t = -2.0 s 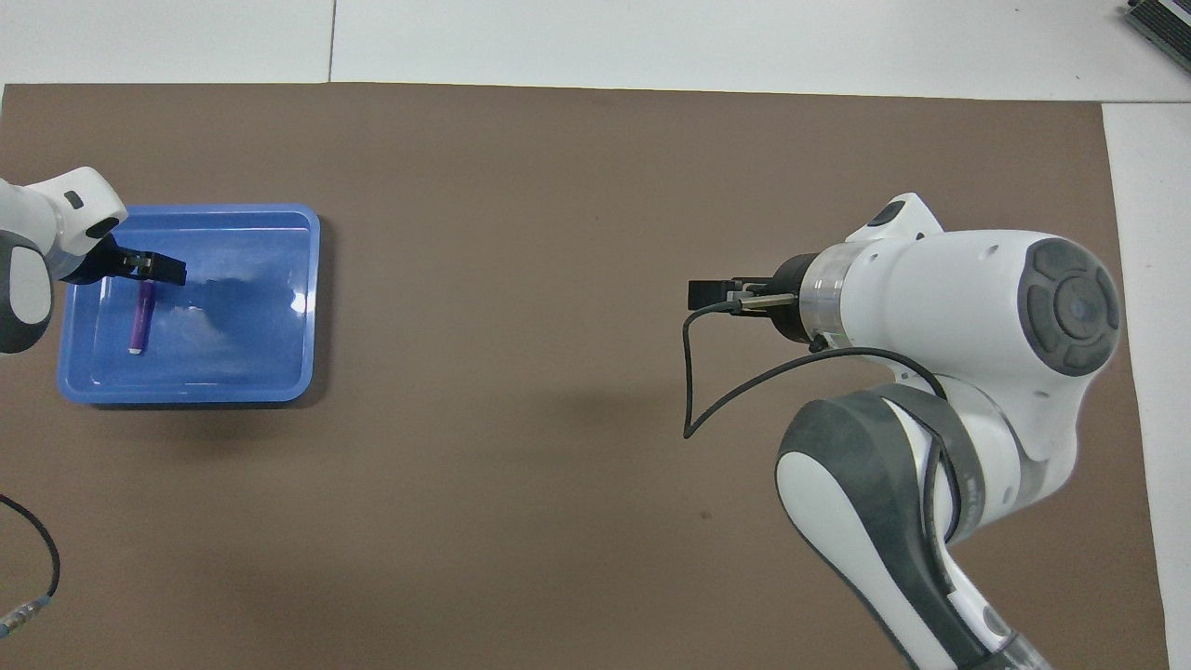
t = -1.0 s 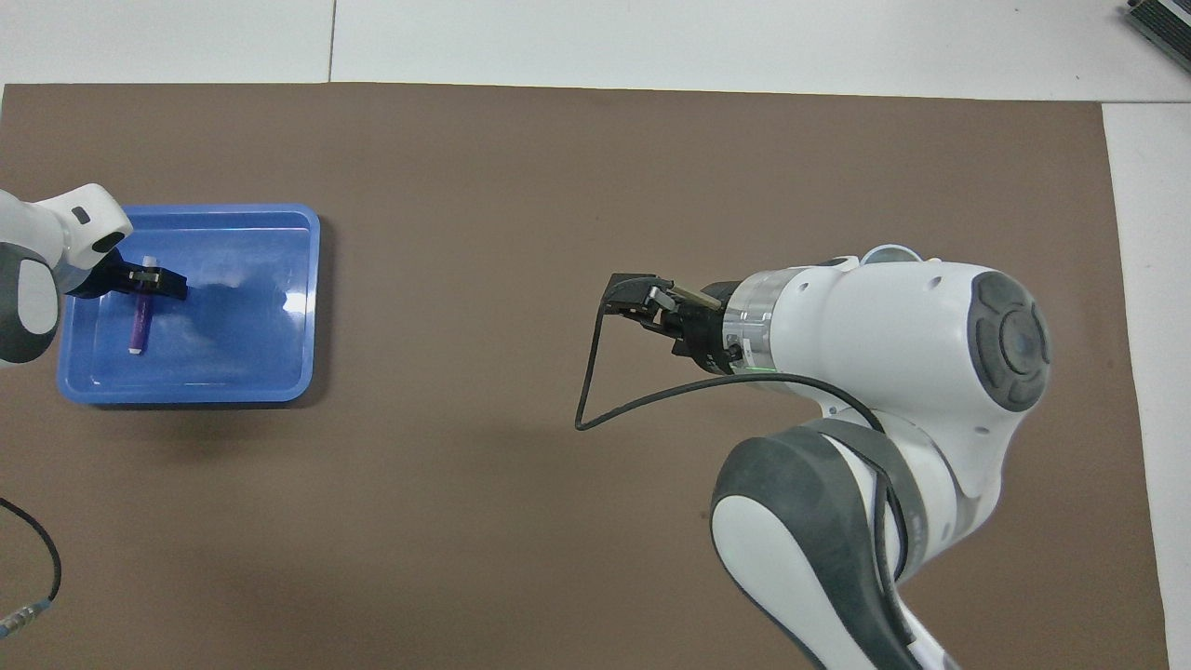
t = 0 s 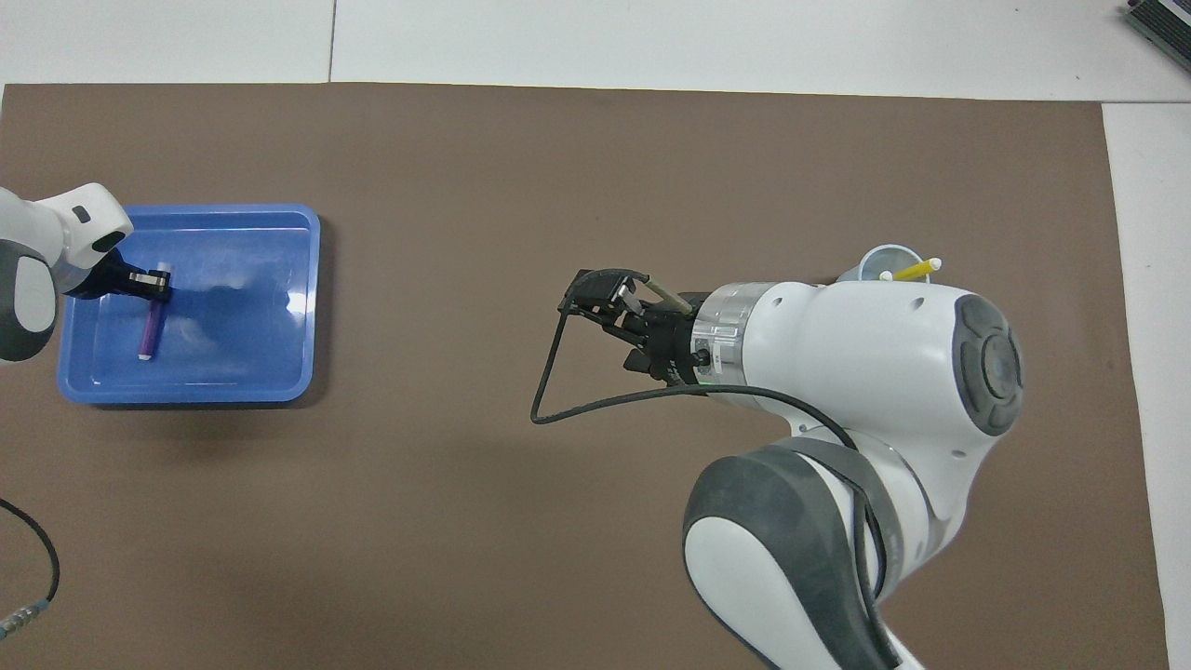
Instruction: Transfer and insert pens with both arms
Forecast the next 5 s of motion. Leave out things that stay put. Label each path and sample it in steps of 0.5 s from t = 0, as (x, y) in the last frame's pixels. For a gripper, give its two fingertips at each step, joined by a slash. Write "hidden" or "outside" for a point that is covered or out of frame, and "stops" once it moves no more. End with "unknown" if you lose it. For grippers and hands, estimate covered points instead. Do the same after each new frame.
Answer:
purple pen: (154, 313) (162, 322) (181, 322) (201, 347) (267, 364) (370, 366) (429, 347) (465, 336) (481, 333) (487, 335) (492, 338)
robot's left gripper: (162, 291)/(151, 290) (170, 302)/(158, 302) (185, 297)/(174, 298) (202, 332)/(191, 337) (297, 355)/(287, 364) (374, 360)/(366, 371) (442, 341)/(436, 355) (468, 328)/(463, 342) (482, 325)/(477, 339) stops
robot's right gripper: (627, 357)/(567, 305) (618, 359)/(558, 306) (615, 355)/(557, 300) (615, 355)/(557, 300) (614, 356)/(556, 300) (573, 363)/(515, 308) (540, 373)/(480, 323) (530, 371)/(470, 322) (504, 368)/(468, 343) (526, 358)/(478, 326) (516, 344)/(492, 328)

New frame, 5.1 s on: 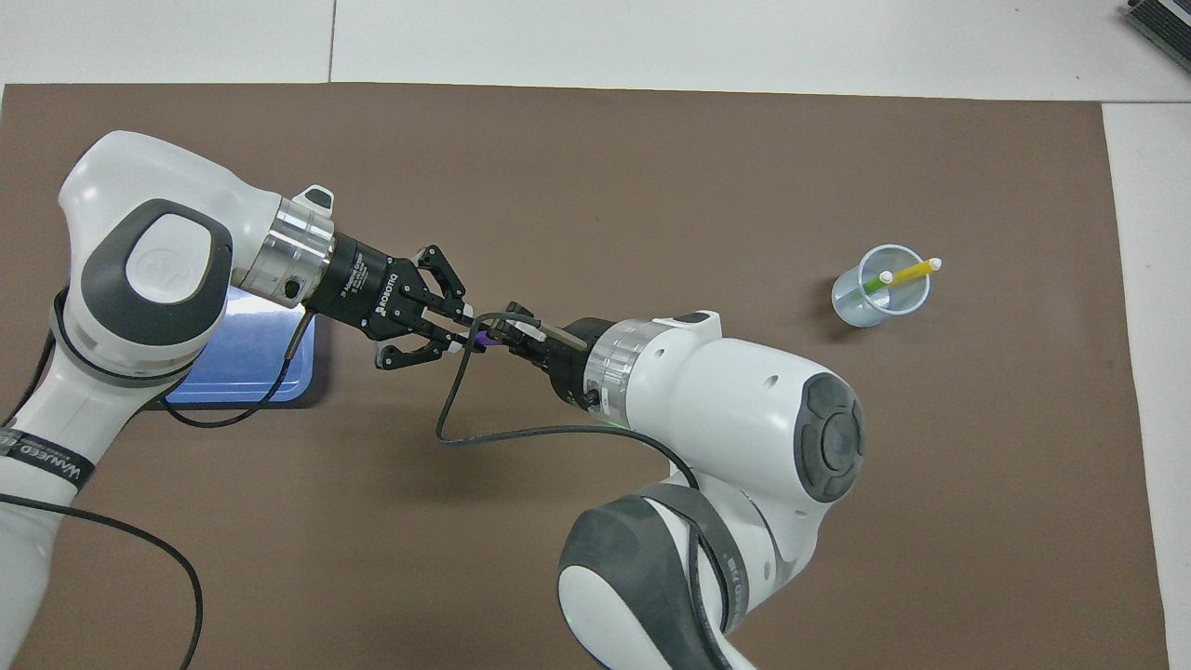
purple pen: (493, 339) (496, 337) (509, 331) (548, 317) (667, 294) (799, 275) (906, 248) (912, 247) (900, 260) (891, 271) (886, 271)
robot's left gripper: (485, 330)/(480, 344) (484, 329)/(479, 343) (485, 318)/(474, 352) (466, 305)/(432, 380) (444, 313)/(394, 379) (414, 316)/(343, 357) (368, 303)/(284, 313) (312, 264)/(220, 259) (230, 251)/(126, 248) (223, 275)/(114, 274) (229, 290)/(123, 285)
robot's right gripper: (514, 343)/(493, 329) (512, 340)/(498, 331) (516, 336)/(503, 328) (557, 318)/(543, 312) (671, 295)/(658, 294) (815, 268)/(801, 273) (928, 238)/(914, 247) (931, 234)/(918, 242) (912, 251)/(900, 259) (909, 262)/(897, 269) (926, 251)/(885, 276)

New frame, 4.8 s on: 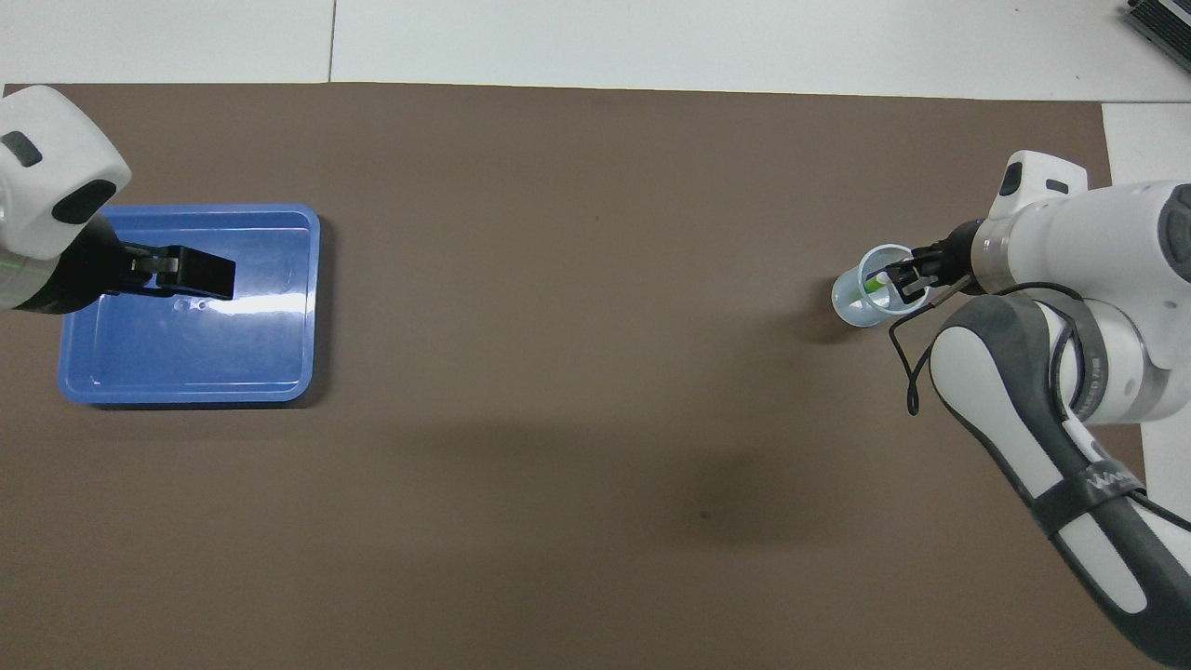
robot's left gripper: (223, 285)/(116, 281) (217, 296)/(110, 288) (216, 298)/(109, 290) (217, 299)/(110, 291) (217, 300)/(110, 291) (216, 300)/(110, 292) (216, 300)/(110, 292) (218, 300)/(111, 292) (216, 301)/(109, 293) stops
robot's right gripper: (915, 257)/(892, 271) (930, 249)/(883, 278) (932, 246)/(885, 275) (944, 228)/(894, 260) (965, 203)/(896, 245) (903, 204)/(827, 245) (926, 245)/(846, 276) (1035, 298)/(944, 331) (1084, 323)/(985, 355) (1099, 322)/(1001, 342) (1052, 309)/(954, 330)

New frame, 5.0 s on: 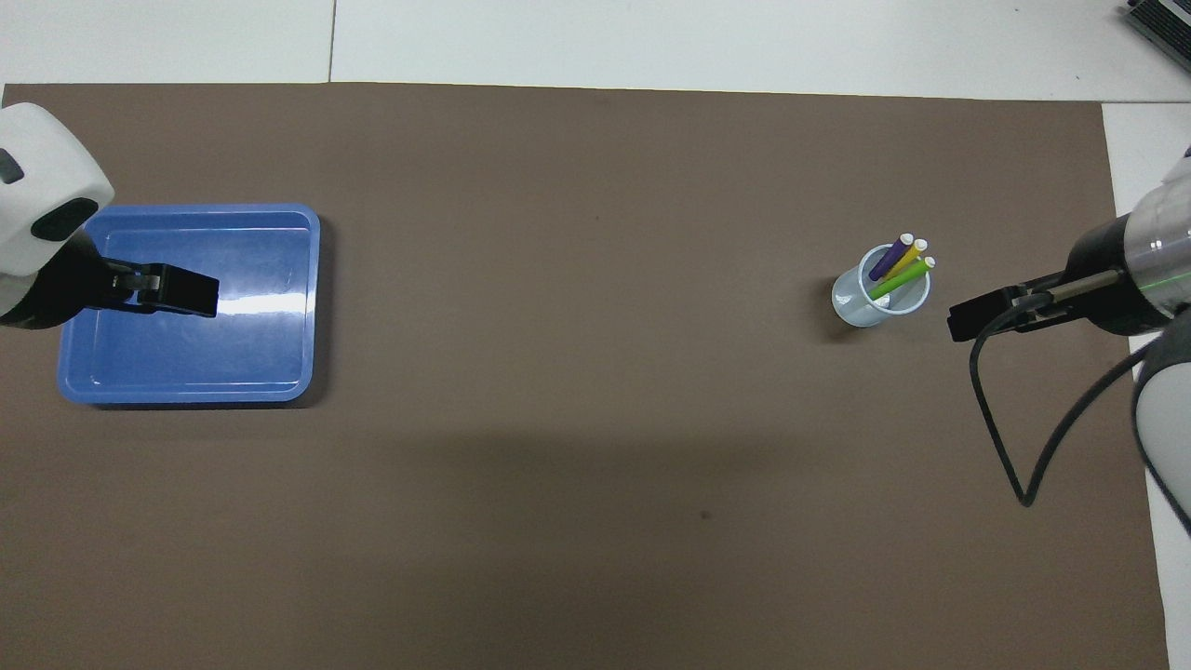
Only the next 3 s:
robot's right gripper: (1056, 308)/(958, 329) (1050, 320)/(951, 336) (1055, 306)/(955, 321) (1063, 306)/(964, 320) (1082, 301)/(982, 312) (1114, 294)/(1014, 301) (1113, 294)/(1013, 302)

